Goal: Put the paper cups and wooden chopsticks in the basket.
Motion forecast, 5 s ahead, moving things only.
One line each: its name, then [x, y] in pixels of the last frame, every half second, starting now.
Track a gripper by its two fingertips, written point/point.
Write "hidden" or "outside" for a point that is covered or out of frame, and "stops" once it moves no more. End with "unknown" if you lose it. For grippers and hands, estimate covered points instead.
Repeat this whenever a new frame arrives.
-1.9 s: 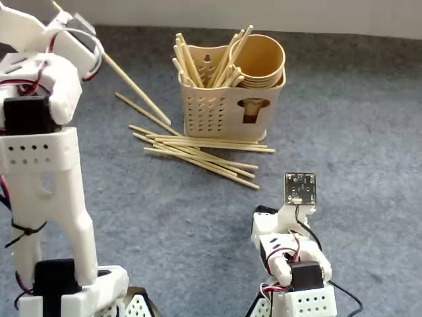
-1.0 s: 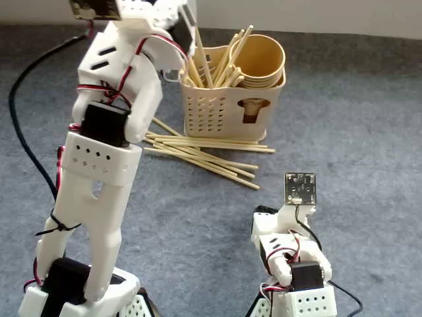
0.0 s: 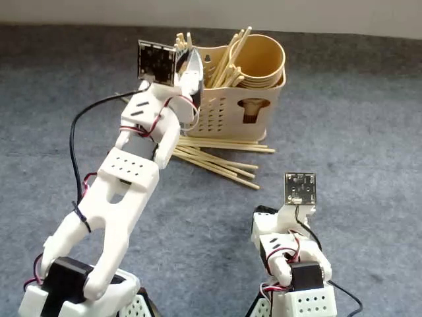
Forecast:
wooden chopstick: [206, 166] [206, 166] [206, 166] [206, 166] [206, 166] [206, 166] [206, 166] [206, 168] [202, 177] [197, 185] [193, 194]
wooden chopstick: [200, 158] [200, 158] [200, 158] [200, 158] [200, 158] [200, 158] [200, 158] [200, 159] [196, 168] [193, 174] [189, 181]
left gripper: [187, 50]/[194, 48] [182, 50]/[198, 50] [151, 20]/[169, 14] [91, 73]/[111, 63] [103, 131]/[121, 119] [131, 162]/[146, 151] [143, 163]/[157, 149] [142, 158]/[156, 145] [140, 162]/[154, 148] [140, 168]/[155, 155] [141, 174]/[155, 161]

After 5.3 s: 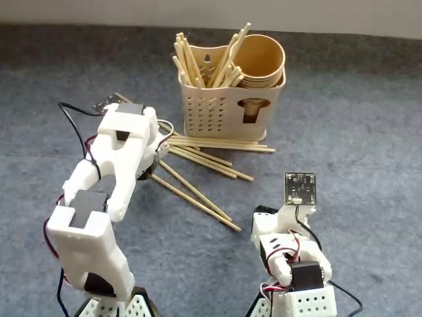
wooden chopstick: [190, 199] [191, 199] [189, 199] [180, 205] [174, 188] [169, 160] [164, 92] [160, 41] [169, 31] [185, 42] [189, 49]
left gripper: [141, 178]/[156, 165] [145, 178]/[159, 167] [149, 178]/[161, 169] [151, 177]/[157, 173] [146, 153]/[152, 149] [140, 119]/[146, 115] [126, 51]/[132, 47] [114, 6]/[121, 4] [129, 0]/[136, 0] [161, 2]/[169, 2] [168, 8]/[176, 7]

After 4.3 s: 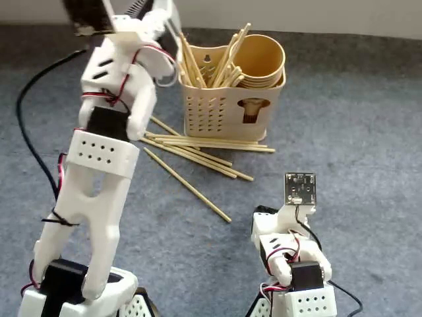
wooden chopstick: [184, 40] [187, 46] [191, 52] [194, 61] [196, 73] [198, 80] stops
wooden chopstick: [187, 185] [187, 185] [187, 185] [187, 185] [187, 185] [187, 185] [187, 185] [187, 185] [187, 185] [182, 189] [176, 194]
left gripper: [158, 0]/[166, 0] [165, 6]/[173, 5] [172, 11]/[180, 10] [185, 24]/[195, 22] [204, 47]/[222, 46] [186, 54]/[205, 51] [148, 86]/[167, 81] [136, 122]/[155, 115] [140, 154]/[158, 147] [144, 163]/[159, 157] [147, 166]/[159, 161]

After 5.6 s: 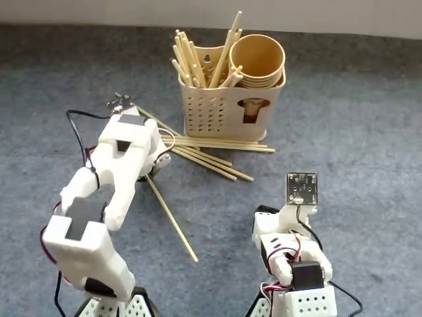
wooden chopstick: [167, 209] [157, 192] [150, 119] [164, 86] [177, 53] [189, 41] [194, 59] [196, 72] [196, 77] stops
left gripper: [144, 179]/[151, 175] [134, 163]/[140, 159] [117, 83]/[123, 79] [132, 51]/[139, 48] [148, 19]/[155, 18] [166, 0]/[174, 0] [179, 18]/[193, 18] [176, 16]/[196, 13] [155, 33]/[174, 26] [125, 77]/[141, 68] [109, 105]/[123, 95]

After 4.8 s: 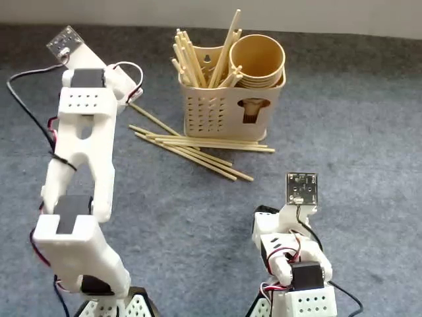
wooden chopstick: [157, 122] [157, 122] [157, 122] [155, 126] [149, 143] [141, 146] [131, 128] [113, 90] [118, 42] [165, 22] [194, 28]
wooden chopstick: [181, 145] [181, 145] [181, 145] [172, 154] [123, 184] [102, 193] stops
wooden chopstick: [185, 157] [185, 157] [185, 157] [179, 172] [159, 212] [154, 219] stops
wooden chopstick: [200, 158] [200, 158] [200, 158] [191, 166] [171, 184] stops
left gripper: [107, 103]/[121, 92] [112, 109]/[126, 98] [117, 115]/[131, 104] [122, 121]/[135, 111] [126, 130]/[135, 123] [120, 131]/[126, 126] [105, 108]/[111, 103] [78, 56]/[84, 52] [57, 19]/[63, 15] outside outside

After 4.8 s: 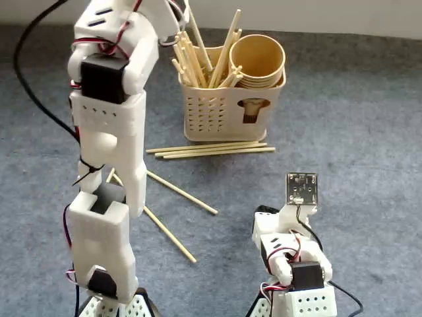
wooden chopstick: [193, 23] [195, 36] [196, 50] [193, 50] [192, 48] [196, 59] [200, 73] [202, 76] [204, 79] stops
left gripper: outside outside [185, 0]/[196, 0] [177, 0]/[194, 0] [170, 0]/[187, 0] [171, 11]/[188, 9] [165, 28]/[183, 22] [148, 28]/[166, 22] [131, 29]/[150, 22] [119, 70]/[137, 68] [109, 121]/[126, 125]

